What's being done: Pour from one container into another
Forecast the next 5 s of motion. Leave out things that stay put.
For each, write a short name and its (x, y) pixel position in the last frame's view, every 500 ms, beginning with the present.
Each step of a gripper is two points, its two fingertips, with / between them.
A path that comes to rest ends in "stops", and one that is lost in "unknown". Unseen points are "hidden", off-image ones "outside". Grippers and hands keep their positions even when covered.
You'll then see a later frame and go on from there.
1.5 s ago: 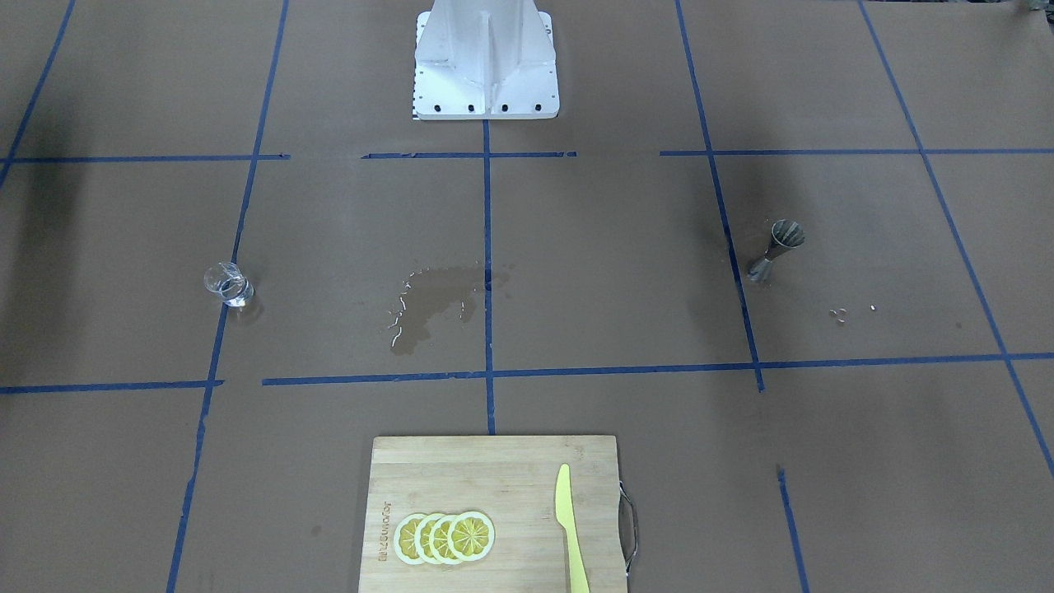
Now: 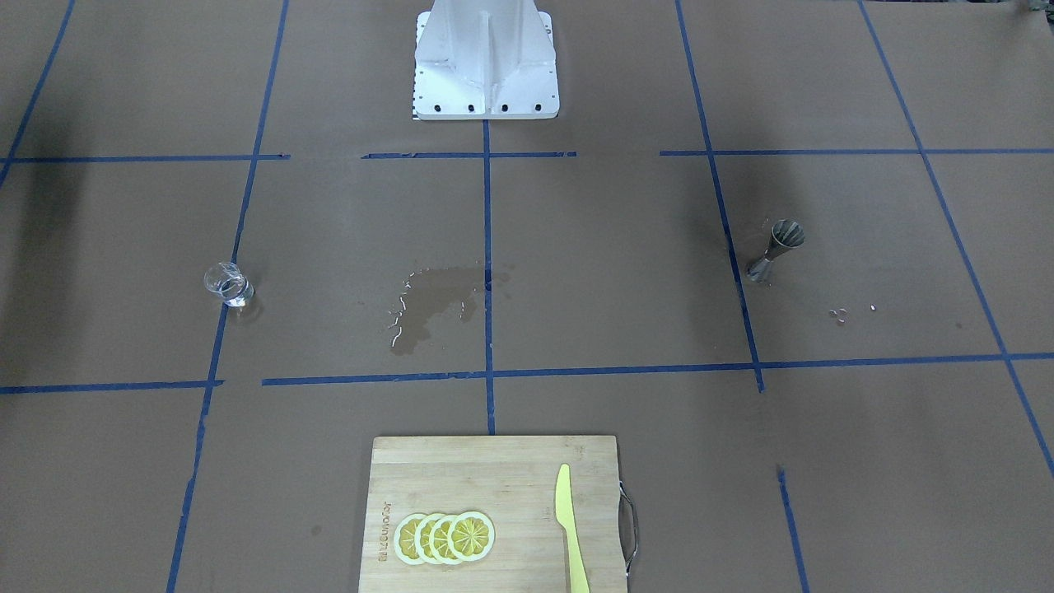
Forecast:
robot's left gripper: outside outside outside outside/(1042, 219) (1029, 268)/(963, 248) (921, 270)/(858, 258) (865, 244)/(805, 239) (831, 224)/(771, 222) (830, 232)/(773, 233) (818, 242)/(763, 243) (809, 254)/(759, 256)

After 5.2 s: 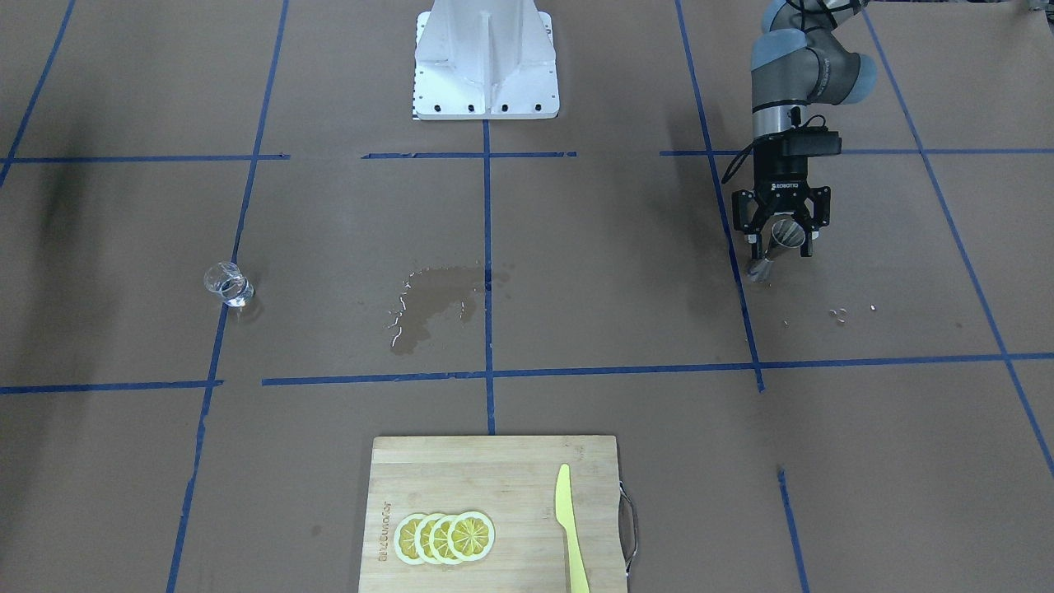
steel jigger: (776, 250) (776, 250) (776, 250) (776, 250) (776, 250) (777, 250) (778, 248) (780, 244) (762, 243) (736, 244) (726, 245)
robot's left gripper: (806, 258)/(759, 260) (806, 264)/(766, 267) (805, 268)/(772, 271) (800, 268)/(769, 271) (789, 266)/(763, 268) (783, 267)/(765, 268) (780, 266)/(767, 266) (778, 262)/(766, 263) (769, 258)/(755, 258) (739, 262)/(725, 262) (729, 265)/(716, 265)
robot's right gripper: outside outside outside outside outside outside outside outside outside (118, 256)/(55, 273) (209, 229)/(147, 241)

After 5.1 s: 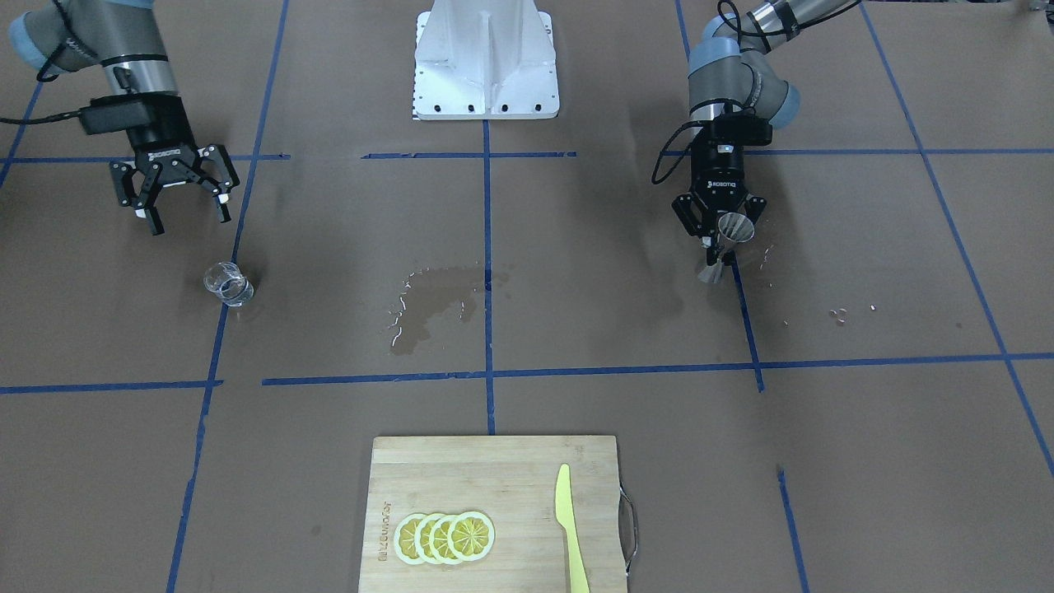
steel jigger: (725, 245) (725, 245) (725, 245) (725, 245) (725, 245) (724, 245) (724, 245) (723, 245) (698, 244) (663, 242) (615, 246)
small clear glass cup: (231, 287) (231, 287) (231, 287) (231, 287) (231, 287) (232, 286) (233, 285) (235, 284) (263, 275) (302, 263) (381, 242)
robot's left gripper: (729, 265)/(715, 265) (726, 265)/(713, 265) (727, 265)/(714, 265) (728, 266)/(715, 265) (728, 265)/(714, 265) (727, 265)/(713, 264) (726, 265)/(713, 264) (726, 265)/(713, 264) (722, 264)/(708, 264) (667, 262)/(653, 261) (619, 267)/(605, 265)
robot's right gripper: (219, 225)/(156, 236) (267, 215)/(205, 223) (275, 224)/(214, 231) (273, 245)/(213, 250) (267, 263)/(207, 266) (268, 286)/(208, 288) (262, 296)/(206, 297) (250, 300)/(213, 301) (265, 293)/(230, 295) (326, 280)/(290, 286) (415, 261)/(379, 267)

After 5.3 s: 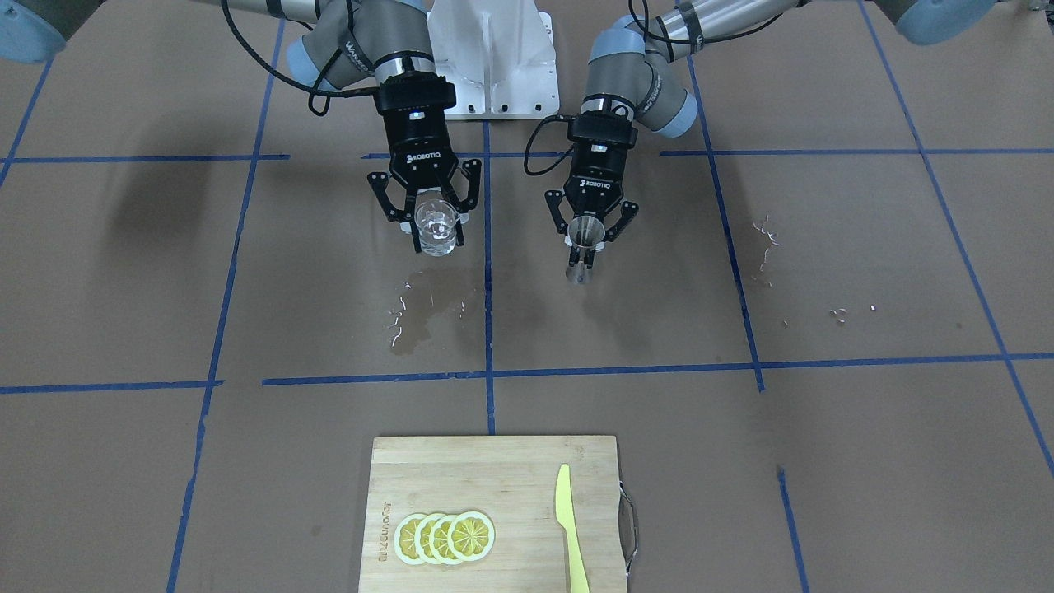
steel jigger: (583, 249) (567, 251) (551, 254) (543, 254) (535, 255) (528, 255) stops
small clear glass cup: (435, 227) (457, 209) (478, 191) (481, 195) (484, 198) (486, 201) (488, 203) stops
robot's left gripper: (589, 269)/(575, 266) (565, 274)/(551, 271) (556, 274)/(543, 271) (553, 274)/(539, 271) (542, 274)/(529, 271) (534, 275)/(520, 273) stops
robot's right gripper: (456, 248)/(419, 254) (487, 233)/(450, 238) (498, 215)/(460, 219) (501, 219)/(464, 221) (500, 225)/(464, 226) (497, 228)/(463, 229) stops

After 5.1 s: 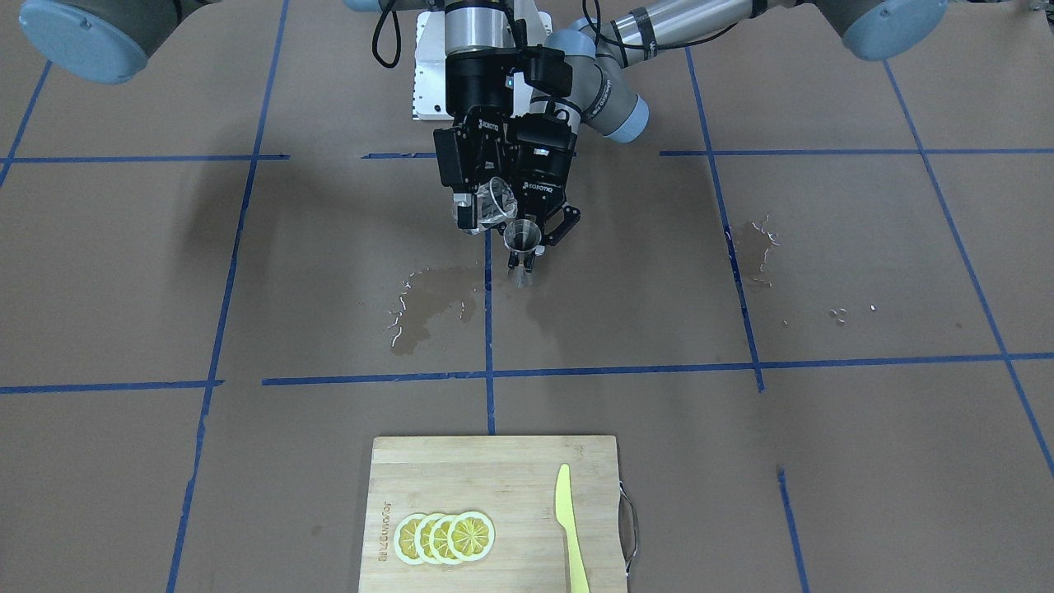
steel jigger: (522, 252) (521, 252) (520, 252) (520, 252) (520, 252) (520, 252) (520, 245) (550, 235) (645, 229) (763, 224) (798, 227)
small clear glass cup: (494, 204) (497, 209) (501, 214) (504, 212) (508, 211) (512, 209) (486, 198) (397, 209) (316, 229) (245, 250) (236, 253)
robot's left gripper: (527, 272)/(513, 269) (527, 271)/(513, 268) (526, 270)/(512, 267) (526, 270)/(512, 267) (526, 270)/(512, 267) (526, 270)/(512, 267) (526, 266)/(512, 263) (550, 254)/(536, 250) (620, 255)/(607, 251) (761, 243)/(747, 240) (806, 246)/(793, 243)
robot's right gripper: (490, 230)/(469, 231) (494, 239)/(477, 240) (492, 240)/(480, 241) (490, 239)/(480, 240) (490, 237)/(482, 238) (502, 231)/(492, 232) (493, 226)/(470, 226) (426, 224)/(386, 227) (325, 256)/(285, 260) (269, 270)/(230, 273) (255, 273)/(217, 277)

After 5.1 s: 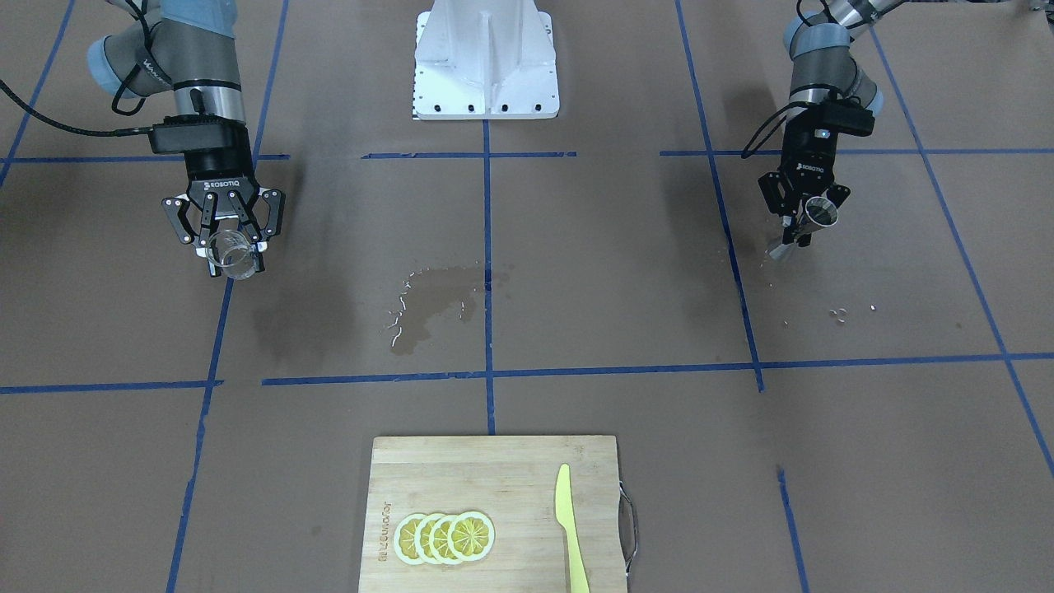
steel jigger: (802, 227) (790, 228) (777, 230) (768, 231) stops
small clear glass cup: (235, 254) (239, 254) (243, 254) (246, 254) (248, 253) (251, 252) (254, 252) (259, 252) stops
robot's left gripper: (803, 246)/(790, 244) (778, 252)/(765, 249) (770, 251)/(758, 248) (764, 248)/(752, 246) (765, 248)/(753, 245) (772, 248)/(759, 246) (772, 249)/(759, 247) (771, 248)/(758, 246) (771, 248)/(755, 246) (774, 248)/(751, 244) (786, 244)/(733, 235)
robot's right gripper: (256, 273)/(218, 277) (258, 272)/(221, 276) (260, 272)/(223, 276) (268, 272)/(231, 276) (271, 271)/(233, 276) (273, 271)/(236, 276) (275, 271)/(237, 276) (282, 271)/(245, 276) stops

